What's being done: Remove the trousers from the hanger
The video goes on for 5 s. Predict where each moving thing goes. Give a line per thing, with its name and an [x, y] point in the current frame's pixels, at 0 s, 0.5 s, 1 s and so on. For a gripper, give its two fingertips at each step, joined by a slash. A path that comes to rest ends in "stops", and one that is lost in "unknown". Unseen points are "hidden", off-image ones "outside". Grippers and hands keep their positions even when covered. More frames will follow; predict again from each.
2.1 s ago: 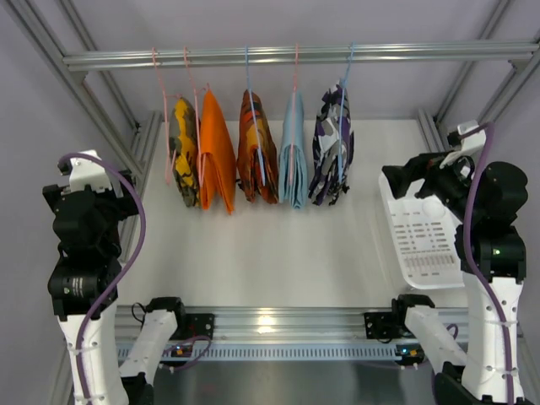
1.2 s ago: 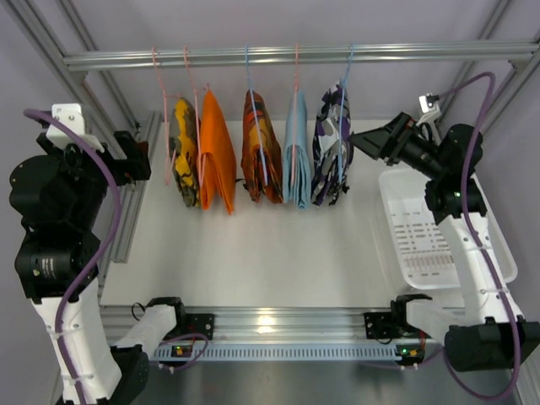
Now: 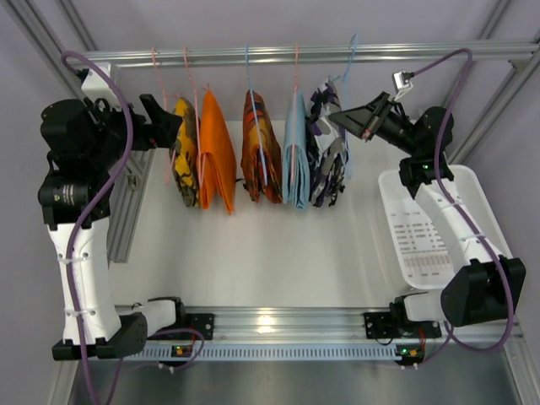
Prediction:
purple camouflage trousers: [327, 144] [331, 135] [341, 159] [341, 172] [336, 192] [335, 191] [327, 175] [319, 166] stops
blue wire hanger: [344, 115] [355, 110] [365, 136] [364, 147] [359, 161] [360, 165] [354, 163] [345, 146] [347, 141] [346, 137] [345, 134]
robot's left gripper: [145, 118]/[180, 118] [161, 107]/[192, 111] [242, 94]/[262, 104] [327, 118]/[339, 119] [360, 145]/[372, 138] [372, 140]/[381, 134] [382, 147]/[383, 146] [366, 130]/[367, 129] [368, 122]/[369, 121] [367, 117]/[367, 116] [365, 115]/[366, 114]
robot's right gripper: [331, 115]/[331, 115] [341, 111]/[341, 111] [351, 142]/[351, 142] [352, 153]/[352, 153] [352, 155]/[352, 155] [352, 161]/[352, 161] [344, 168]/[354, 162] [384, 177]/[413, 163] [354, 206]/[379, 189] [335, 197]/[357, 176] [336, 180]/[351, 168]

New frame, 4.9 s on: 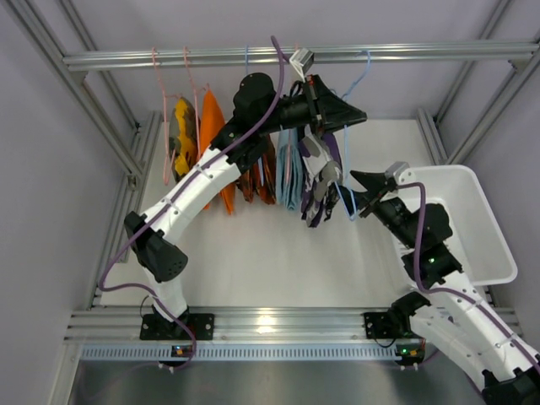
purple camouflage trousers: [321, 165] [321, 164] [324, 164] [327, 170] [345, 173] [384, 161] [457, 152] [487, 169] [455, 203] [424, 228] [424, 229]
blue wire hanger: [345, 135] [345, 133] [347, 136] [346, 149] [342, 164] [351, 166] [361, 162] [361, 164] [363, 156] [361, 153] [364, 149]
robot's left gripper: [366, 115]/[366, 114] [365, 113]/[366, 112] [372, 118]/[372, 117] [365, 134]/[365, 133] [360, 152]/[360, 152] [353, 161]/[354, 160] [354, 169]/[354, 169] [354, 169]/[354, 169] [354, 163]/[354, 163] [352, 161]/[352, 161] [361, 156]/[362, 156]
robot's right gripper: [335, 183]/[350, 171] [330, 174]/[347, 161] [333, 165]/[347, 155] [342, 154]/[343, 153] [369, 144]/[371, 143] [426, 128]/[429, 127] outside outside [491, 168]/[494, 168] [422, 203]/[451, 201] [420, 199]/[461, 181]

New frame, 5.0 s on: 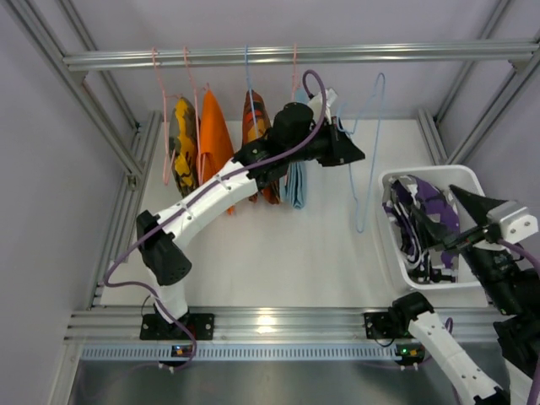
blue wire hanger: [364, 149] [364, 160] [368, 164] [366, 175] [383, 179] [419, 145] [430, 105] [401, 98] [376, 102] [365, 105] [353, 111]
robot's left gripper: [363, 157]/[364, 157] [367, 166]/[367, 166] [369, 168]/[369, 167] [347, 164]/[374, 163] [320, 148]/[346, 155] [312, 138]/[338, 154] [297, 128]/[325, 142] [256, 119]/[284, 122] [222, 118]/[252, 122] [198, 136]/[231, 139] [153, 153]/[192, 155]
robot's right gripper: [414, 202]/[450, 183] [355, 204]/[370, 190] [350, 187]/[355, 182] [357, 183]/[357, 183] [374, 180]/[375, 180] [427, 142]/[429, 142] [435, 101]/[436, 101] [399, 98]/[400, 98] [372, 106]/[374, 105] [364, 136]/[396, 125] [384, 176]/[421, 162]

